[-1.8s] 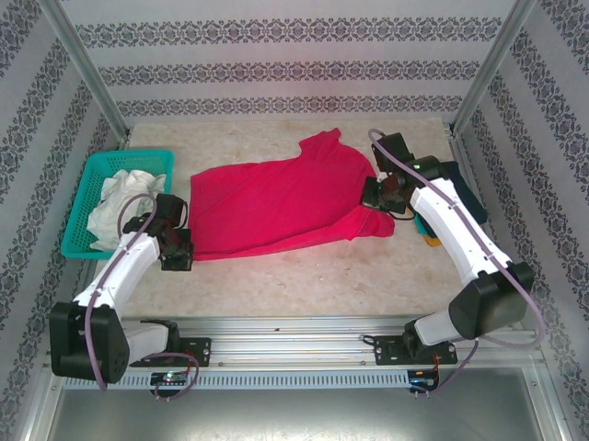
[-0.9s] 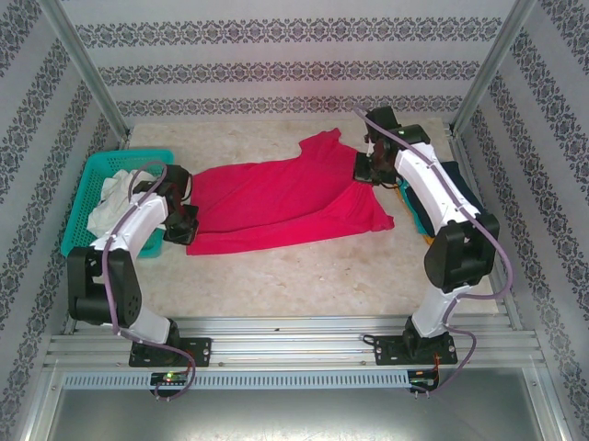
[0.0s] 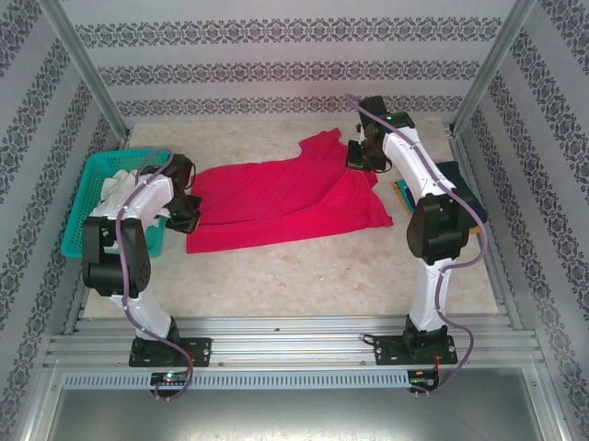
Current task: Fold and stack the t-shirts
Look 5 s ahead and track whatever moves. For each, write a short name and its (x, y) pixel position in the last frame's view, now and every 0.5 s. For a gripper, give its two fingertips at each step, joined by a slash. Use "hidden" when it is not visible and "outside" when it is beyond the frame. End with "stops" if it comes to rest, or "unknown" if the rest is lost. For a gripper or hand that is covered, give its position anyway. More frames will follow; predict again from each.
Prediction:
red t-shirt: (290, 198) (290, 197) (290, 197) (290, 197) (290, 197) (290, 197) (292, 196) (291, 199) (293, 212) (295, 224) (296, 232)
robot's left gripper: (194, 228)/(194, 228) (194, 226)/(194, 226) (192, 230)/(195, 223) (199, 235)/(211, 208) (212, 250)/(223, 224) (211, 252)/(219, 226) (211, 253)/(218, 226) (207, 251)/(216, 225) (214, 233)/(228, 208) (212, 253)/(226, 228) (212, 258)/(230, 232)
robot's right gripper: (356, 168)/(356, 168) (357, 168)/(357, 168) (347, 163)/(362, 167) (372, 183)/(392, 190) (385, 220)/(398, 226) (391, 219)/(393, 220) (400, 213)/(402, 213) (393, 208)/(412, 216) (360, 202)/(373, 207) (382, 230)/(391, 236) (388, 231)/(401, 239)

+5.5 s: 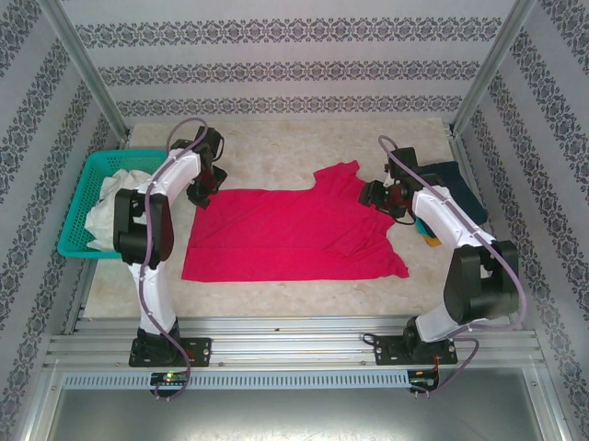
robot's left gripper: (206, 203)/(217, 187) (198, 199)/(206, 189) (204, 202)/(210, 194) (204, 203)/(211, 194) (206, 191)/(213, 181) (209, 202)/(215, 193) (210, 197)/(210, 197) (210, 197)/(211, 196) (211, 196)/(211, 196) (212, 196)/(212, 196) (211, 191)/(211, 191)
robot's right gripper: (365, 200)/(382, 207) (360, 200)/(377, 208) (353, 187)/(370, 195) (351, 186)/(368, 193) (351, 181)/(367, 189) (351, 182)/(368, 190) (350, 177)/(366, 185) (351, 164)/(362, 169) (353, 176)/(361, 178) (357, 180)/(358, 180) (364, 166)/(366, 167)

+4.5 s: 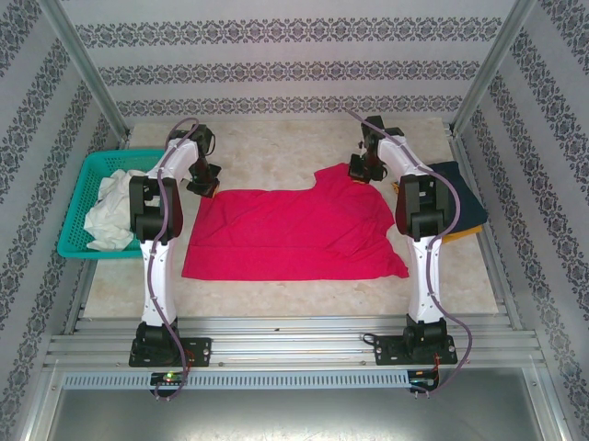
red t-shirt: (296, 232) (296, 231) (296, 231) (296, 231) (297, 229) (297, 231) (297, 235) (297, 239) (296, 243) (298, 246) (299, 248)
robot's left gripper: (212, 196)/(212, 196) (211, 192)/(212, 191) (212, 192)/(212, 191) (213, 191)/(213, 191) (213, 188)/(213, 188) (208, 185)/(208, 185) (204, 202)/(204, 202) (205, 208)/(205, 208) (201, 214)/(201, 214) (199, 237)/(199, 237) (199, 241)/(199, 241)
robot's right gripper: (358, 181)/(358, 181) (365, 168)/(365, 168) (351, 182)/(363, 184) (357, 183)/(357, 183) (364, 167)/(364, 167) (370, 183)/(371, 183) (378, 198)/(378, 198) (380, 218)/(380, 218) (381, 236)/(381, 236) (381, 243)/(381, 243) (380, 246)/(381, 246)

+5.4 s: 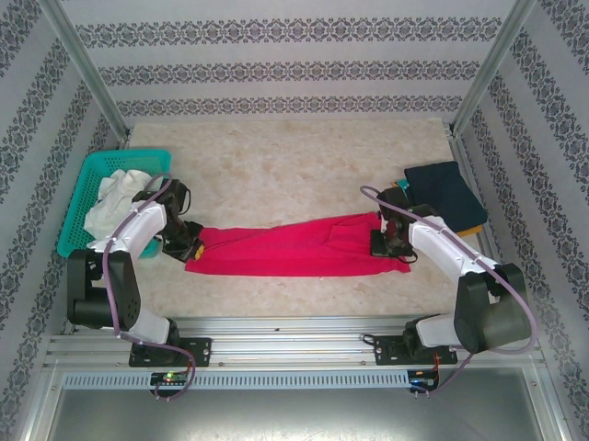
red t-shirt: (300, 249) (300, 249) (300, 250) (300, 251) (299, 248) (297, 245) (295, 241) (293, 240) (288, 236) (281, 230) (276, 225)
robot's left gripper: (199, 255)/(199, 255) (198, 256)/(198, 255) (198, 255)/(198, 254) (189, 262)/(203, 243) (215, 247)/(234, 226) (209, 266)/(227, 245) (208, 269)/(226, 248) (208, 269)/(226, 247) (208, 269)/(226, 248) (214, 276)/(234, 251) (206, 233)/(230, 211)
robot's right gripper: (381, 253)/(381, 253) (383, 251)/(383, 251) (381, 266)/(381, 266) (369, 256)/(389, 260) (362, 232)/(380, 237) (361, 242)/(374, 246) (353, 205)/(376, 212) (367, 223)/(384, 230) (372, 218)/(372, 218) (359, 184)/(365, 186) (351, 186)/(366, 196)

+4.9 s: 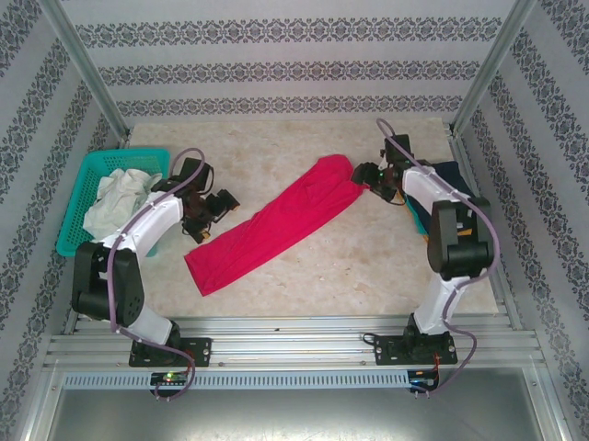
red t-shirt: (276, 225) (276, 224) (273, 216) (275, 214) (276, 211) (277, 210) (277, 210) (280, 213) (284, 216) (286, 210) (286, 201)
robot's left gripper: (210, 233)/(233, 210) (205, 257)/(231, 239) (225, 271)/(252, 255) (253, 264)/(280, 253) (211, 230)/(235, 211) (187, 207)/(212, 190) (190, 211)/(214, 193) (189, 215)/(213, 197) (189, 217)/(215, 202) (196, 203)/(225, 212) (202, 210)/(225, 233)
robot's right gripper: (355, 180)/(373, 191) (340, 193)/(348, 200) (319, 156)/(325, 161) (301, 147)/(310, 154) (298, 184)/(316, 181) (261, 276)/(266, 254) (250, 293)/(253, 274) (253, 285)/(253, 279) (275, 289)/(275, 289) (294, 264)/(294, 264) (291, 223)/(291, 222)

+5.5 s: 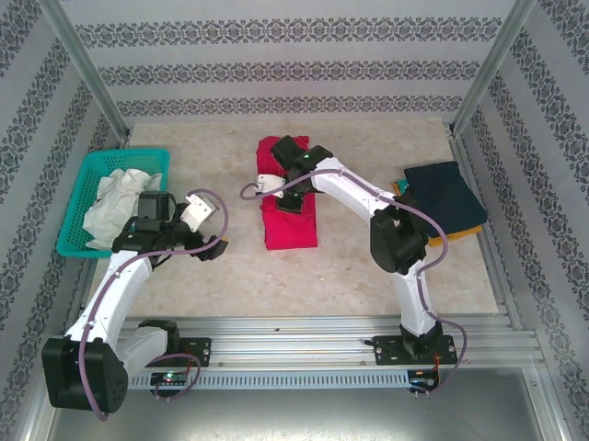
red t-shirt: (287, 192) (287, 192) (287, 192) (287, 192) (287, 192) (287, 192) (287, 191) (287, 190) (291, 200) (297, 217) (300, 227)
robot's left gripper: (204, 216)/(226, 240) (206, 219)/(228, 241) (212, 214)/(233, 235) (217, 216)/(237, 236) (220, 218)/(240, 239) (221, 218)/(241, 240) (220, 226)/(239, 248) (218, 232)/(238, 253) (217, 232)/(238, 253) (218, 230)/(238, 251) (223, 210)/(247, 210)
robot's right gripper: (282, 207)/(282, 207) (285, 210)/(285, 209) (280, 211)/(289, 191) (288, 209)/(300, 186) (292, 201)/(304, 180) (295, 186)/(310, 165) (288, 248)/(291, 228) (288, 251)/(290, 236) (288, 239)/(288, 239) (304, 260)/(304, 259) (309, 266)/(309, 266)

